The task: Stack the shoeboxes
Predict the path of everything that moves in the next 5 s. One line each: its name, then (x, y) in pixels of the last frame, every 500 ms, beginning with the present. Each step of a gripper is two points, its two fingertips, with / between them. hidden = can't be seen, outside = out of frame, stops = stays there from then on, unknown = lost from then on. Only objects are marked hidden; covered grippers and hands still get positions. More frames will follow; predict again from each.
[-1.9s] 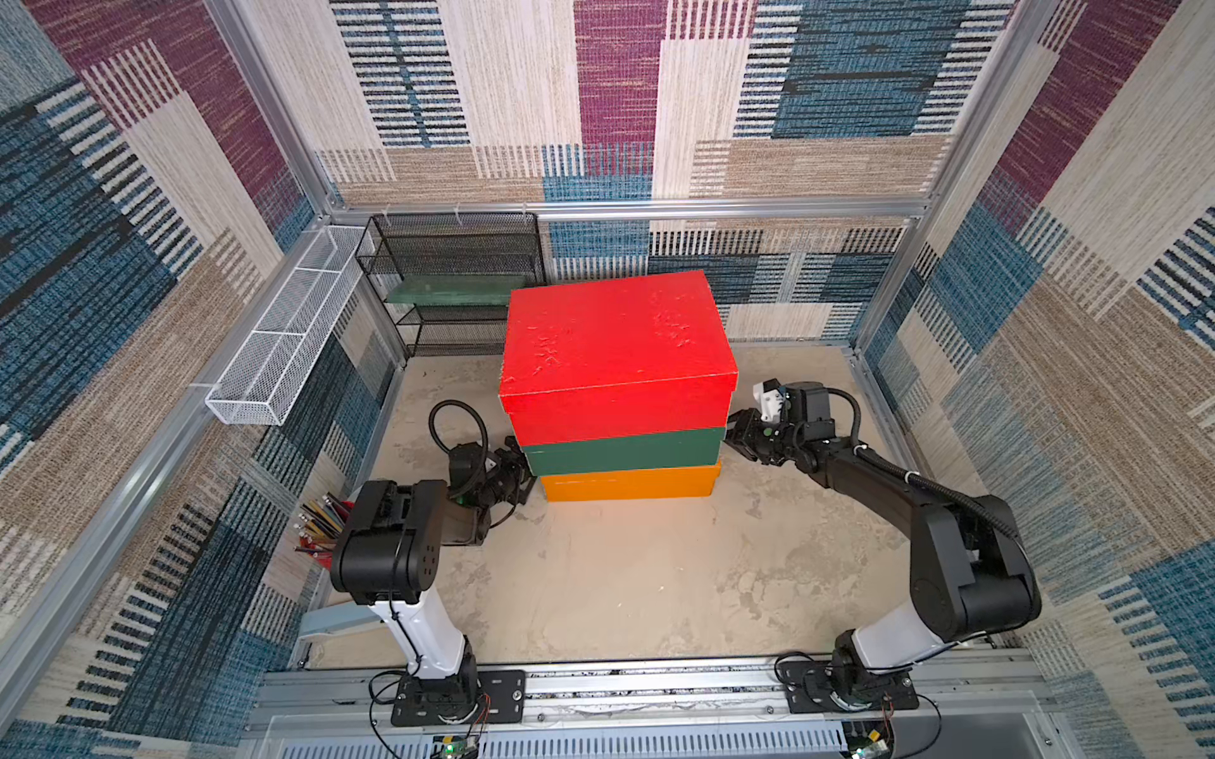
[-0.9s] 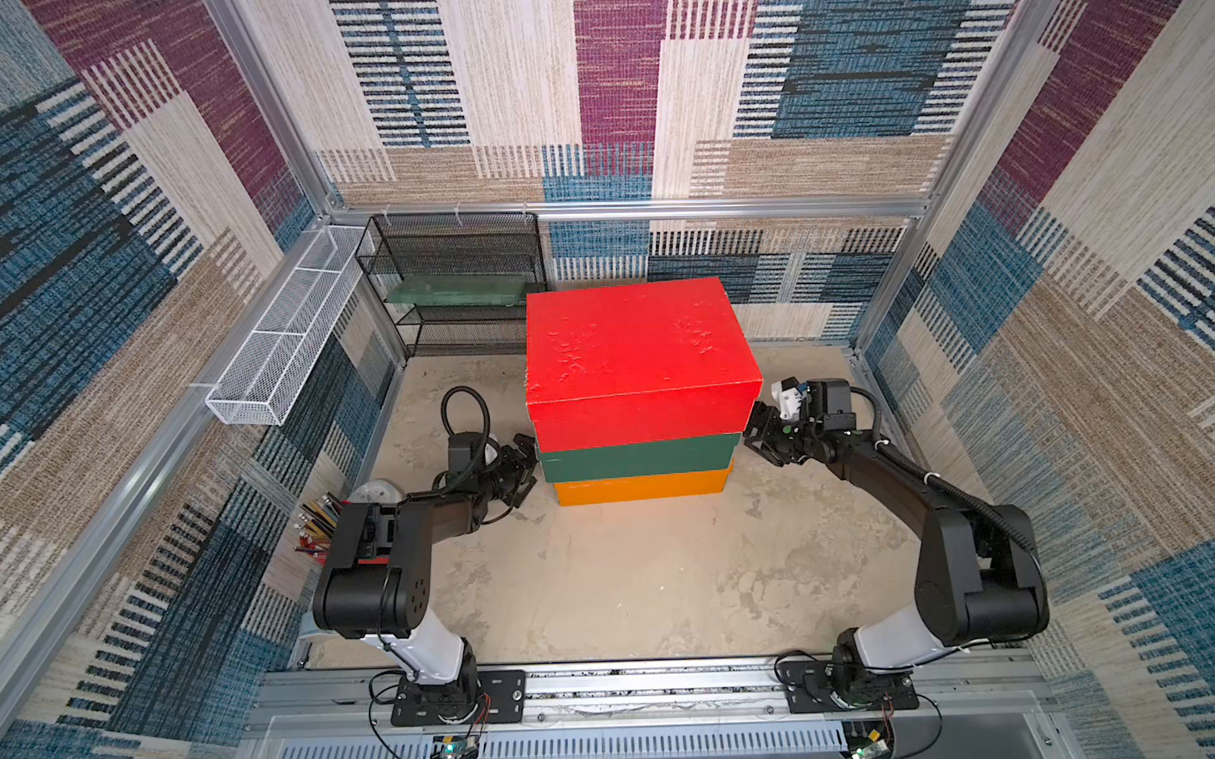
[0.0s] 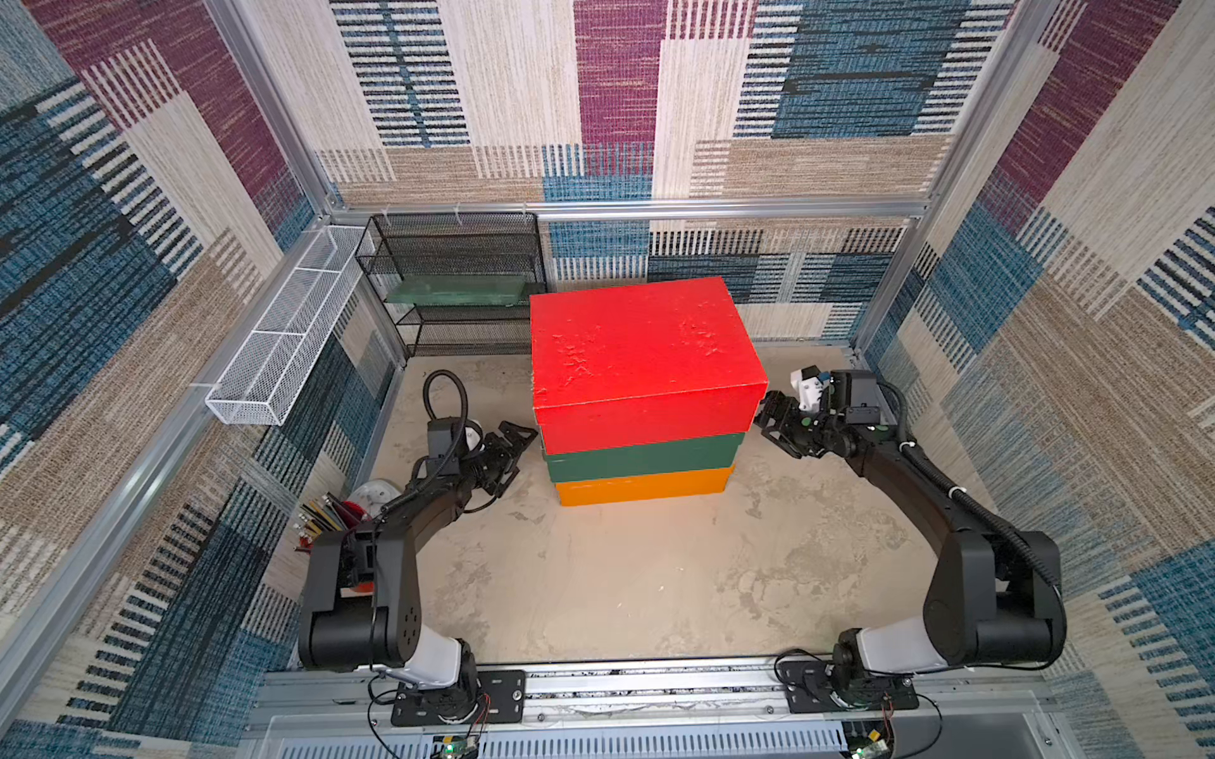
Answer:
robot's left gripper: (518, 468)/(535, 433) (517, 446)/(537, 412) (523, 439)/(545, 405) stops

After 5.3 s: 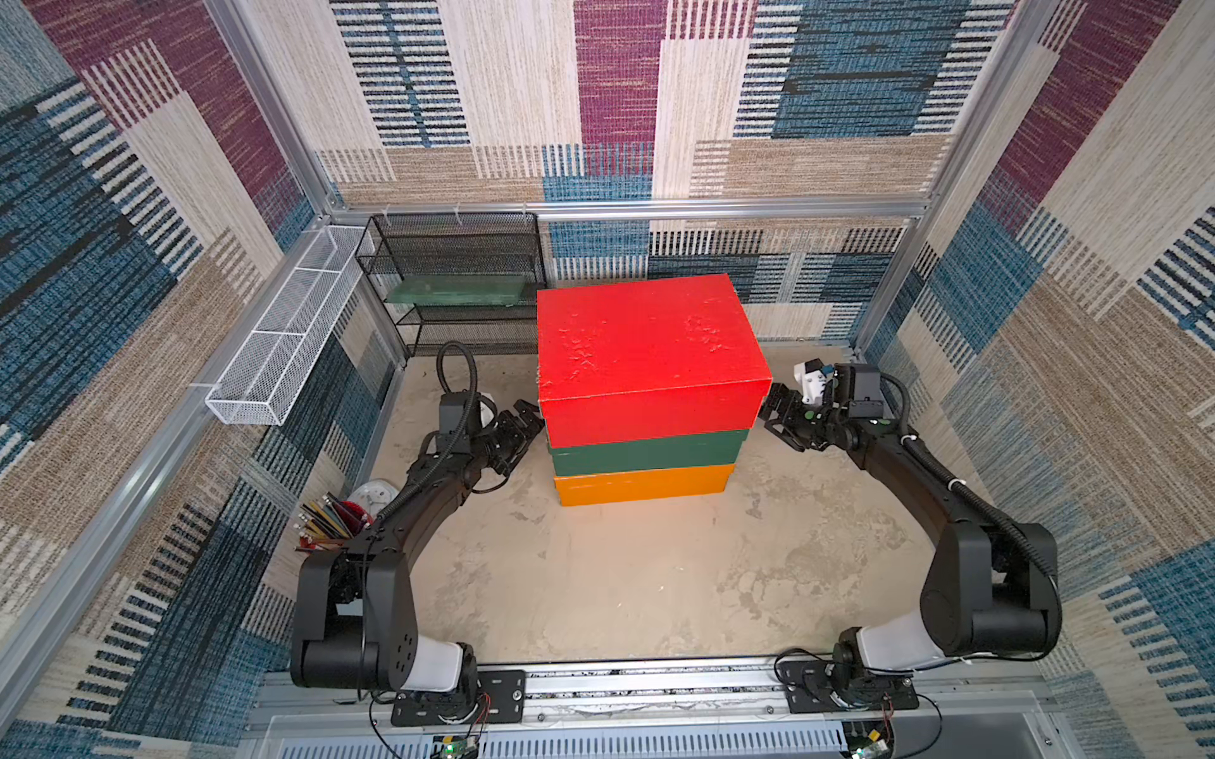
robot's left gripper: (526, 446)/(549, 413) (512, 450)/(533, 415) (529, 477)/(547, 442) (541, 470)/(557, 436) (541, 471)/(558, 438) (539, 478)/(556, 445) (537, 487)/(556, 453) (506, 451)/(525, 415) (459, 425)/(490, 404) (487, 474)/(513, 467) (544, 481)/(573, 479)
robot's right gripper: (743, 401)/(766, 424) (751, 406)/(774, 431) (732, 443)/(756, 467) (722, 445)/(746, 468) (723, 453)/(748, 477) (724, 463)/(750, 487) (732, 447)/(758, 471) (762, 433)/(789, 457) (784, 426)/(813, 450) (778, 432)/(806, 456) (770, 427)/(798, 451)

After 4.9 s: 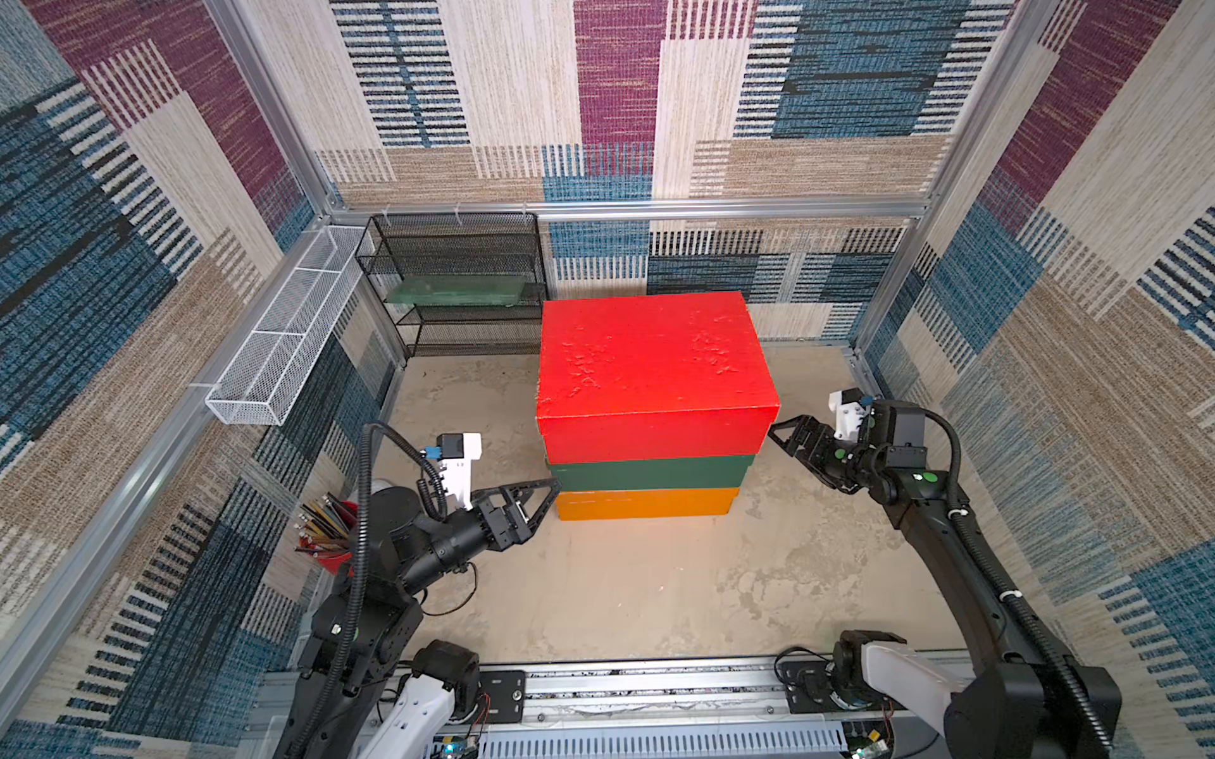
robot's left gripper: (532, 486)/(559, 481) (557, 455)/(590, 450) (555, 449)/(590, 443) (550, 446)/(587, 440) (468, 421)/(511, 405) (404, 491)/(453, 461) (405, 496)/(455, 473) (432, 500)/(485, 490) (439, 488)/(491, 481) (451, 474)/(500, 468) (453, 454)/(502, 451)
robot's right gripper: (769, 429)/(797, 453) (775, 423)/(803, 447) (776, 423)/(804, 447) (778, 422)/(805, 445) (808, 406)/(837, 432) (839, 435)/(876, 462) (815, 461)/(860, 481) (809, 466)/(856, 480) (810, 465)/(857, 479) (792, 442)/(839, 449) (789, 435)/(836, 440)

